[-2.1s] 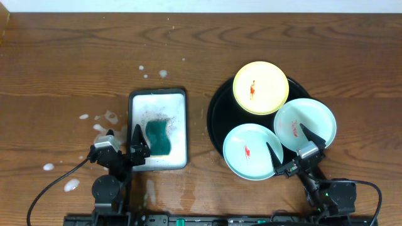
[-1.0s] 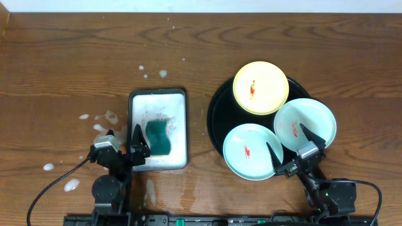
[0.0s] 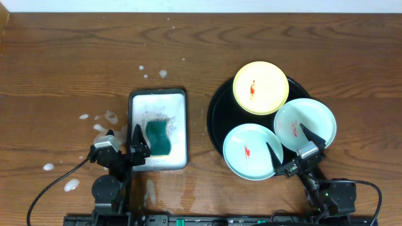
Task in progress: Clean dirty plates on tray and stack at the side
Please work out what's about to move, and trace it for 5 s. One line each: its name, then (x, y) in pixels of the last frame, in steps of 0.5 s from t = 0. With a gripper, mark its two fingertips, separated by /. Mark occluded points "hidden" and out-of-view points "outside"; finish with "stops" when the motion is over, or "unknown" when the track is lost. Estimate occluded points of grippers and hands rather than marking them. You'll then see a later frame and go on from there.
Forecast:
robot's left gripper: (112, 130)/(137, 126) (112, 130)/(137, 126) (112, 130)/(137, 126) (112, 130)/(137, 126) (112, 130)/(137, 126) (112, 130)/(137, 126) (112, 130)/(137, 126) (114, 130)/(139, 126) (119, 123)/(143, 119) (133, 130)/(157, 120) (146, 138)/(168, 127)
robot's right gripper: (268, 143)/(299, 126) (268, 143)/(299, 126) (268, 143)/(299, 126) (268, 143)/(299, 126) (268, 143)/(299, 126) (268, 143)/(299, 126) (268, 143)/(299, 126) (264, 147)/(293, 128) (269, 134)/(298, 119) (262, 124)/(289, 121) (271, 154)/(285, 157)

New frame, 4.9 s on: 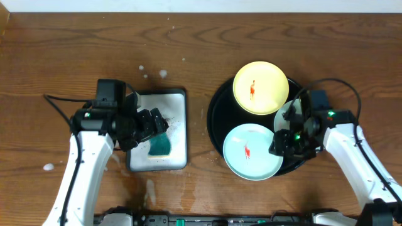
green and yellow sponge: (158, 138) (158, 138) (159, 138) (161, 138) (160, 141) (160, 143) (203, 129) (240, 135) (227, 145) (247, 131) (256, 142)
light blue plate: (253, 151) (251, 148) (247, 140) (248, 138) (248, 138) (248, 138) (248, 138) (246, 139) (241, 139) (246, 133) (247, 136)
yellow plate: (261, 88) (261, 88) (262, 87) (263, 85) (263, 85) (263, 85) (263, 85) (262, 86) (260, 87) (273, 84) (268, 84)
robot's left gripper: (143, 137)/(167, 125) (147, 139)/(167, 131) (150, 140)/(166, 135) (160, 140)/(163, 139) (150, 142)/(163, 138) (158, 141)/(159, 141) (206, 115)/(207, 115) (253, 137)/(255, 137) (223, 137)/(224, 137) (248, 129)/(249, 128) (254, 140)/(255, 140)
robot's right gripper: (271, 151)/(286, 154) (274, 151)/(280, 152) (275, 141)/(275, 141) (275, 138)/(275, 138) (275, 139)/(275, 139) (275, 139)/(275, 139) (276, 140)/(276, 140) (276, 141)/(276, 141) (270, 142)/(270, 142) (274, 140)/(274, 140) (275, 140)/(275, 140)

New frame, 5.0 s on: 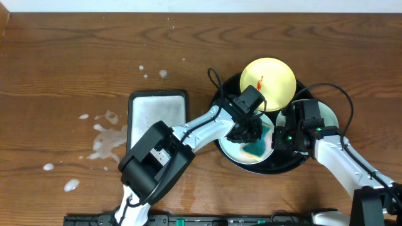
green and yellow sponge: (256, 142) (235, 139) (233, 140) (237, 145) (215, 143) (176, 136) (150, 135) stops
light blue plate: (247, 136) (245, 136) (246, 138) (246, 139) (250, 138) (257, 136) (272, 130) (279, 133) (282, 133) (280, 125) (273, 118)
yellow plate: (268, 84) (269, 85) (267, 85) (266, 85) (265, 85) (264, 85) (263, 85) (262, 85) (261, 85) (260, 82) (260, 82)
robot's left gripper: (254, 140)/(255, 140) (217, 129)/(218, 129) (217, 112)/(232, 112) (227, 140)/(240, 140) (227, 135)/(229, 135) (161, 118)/(165, 118) (145, 120)/(166, 115) (139, 118)/(164, 111) stops
robot's right gripper: (275, 140)/(275, 140) (272, 141)/(272, 141) (275, 143)/(275, 143) (276, 143)/(276, 143) (276, 143)/(276, 143) (285, 135)/(285, 135) (290, 115)/(290, 115) (283, 115)/(283, 115) (312, 115)/(324, 119) (305, 126)/(305, 126) (306, 113)/(306, 113)

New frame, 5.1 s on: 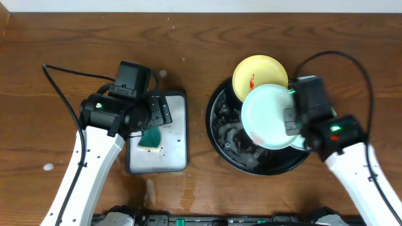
light blue plate: (271, 117) (255, 114) (252, 112) (252, 112) (252, 111) (267, 101) (318, 86) (372, 104) (367, 117) stops
pale mint plate: (307, 123) (307, 123) (307, 123) (307, 123) (307, 123) (307, 123) (307, 123) (307, 123) (307, 123) (305, 125) (291, 126)
robot's right gripper: (302, 111)/(302, 111) (278, 110)/(278, 110) (276, 109)/(276, 109) (277, 109)/(277, 109) (275, 108)/(275, 108) (282, 108)/(282, 108) (355, 95)/(355, 95) (393, 133)/(394, 135) (355, 109)/(366, 118) (331, 125)/(341, 129) (335, 129)/(335, 129)

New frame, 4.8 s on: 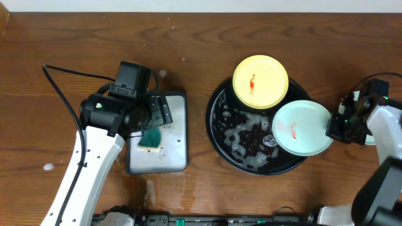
green and yellow sponge: (150, 136) (150, 136) (150, 136) (150, 138) (154, 140) (159, 142) (171, 142) (225, 128) (249, 140) (237, 139) (245, 134)
pale mint plate: (303, 127) (273, 124) (261, 134) (256, 138) (256, 138) (256, 138) (256, 138) (253, 137) stops
rectangular tray of soapy water: (156, 132) (156, 132) (156, 132) (156, 132) (160, 132) (164, 133) stops
robot's left gripper: (137, 120)/(166, 112) (137, 120)/(166, 112) (138, 120)/(164, 113) (144, 133)/(161, 129) (154, 135)/(166, 133) (157, 133)/(170, 130) (163, 129)/(165, 129) (225, 115)/(226, 115) (255, 137)/(257, 137) (225, 132)/(226, 132) (255, 127)/(256, 127)
robot's right gripper: (332, 136)/(332, 136) (304, 126)/(304, 126) (283, 123)/(295, 125) (286, 118)/(298, 118) (286, 123)/(296, 123) (285, 125)/(296, 125) (285, 133)/(291, 134) (280, 137)/(280, 137) stops

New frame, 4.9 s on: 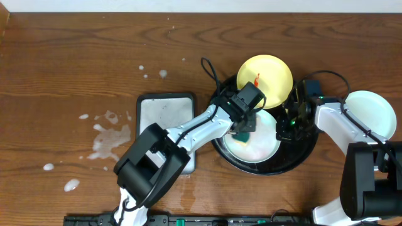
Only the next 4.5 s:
green and yellow sponge: (242, 133) (259, 138) (255, 137) (251, 135) (253, 138) (244, 144) (223, 133) (180, 130) (165, 137) (163, 139)
yellow plate: (264, 82) (264, 82) (271, 81) (277, 80) (280, 79) (276, 79) stops
round black tray: (263, 123) (263, 123) (266, 121) (269, 119) stops
robot's left gripper: (247, 125)/(248, 125) (262, 137)/(264, 137) (230, 138)/(231, 138) (237, 124)/(238, 124) (259, 132)/(261, 132) (251, 139)/(253, 139) (226, 124)/(227, 124) (175, 114)/(179, 114) (160, 128)/(171, 126) (152, 117)/(179, 113)
robot's right gripper: (280, 138)/(280, 138) (281, 139)/(281, 139) (279, 140)/(279, 140) (277, 139)/(277, 139) (282, 137)/(282, 137) (281, 138)/(281, 138) (279, 138)/(279, 138) (295, 123)/(295, 123) (281, 126)/(289, 127) (276, 127)/(276, 127)

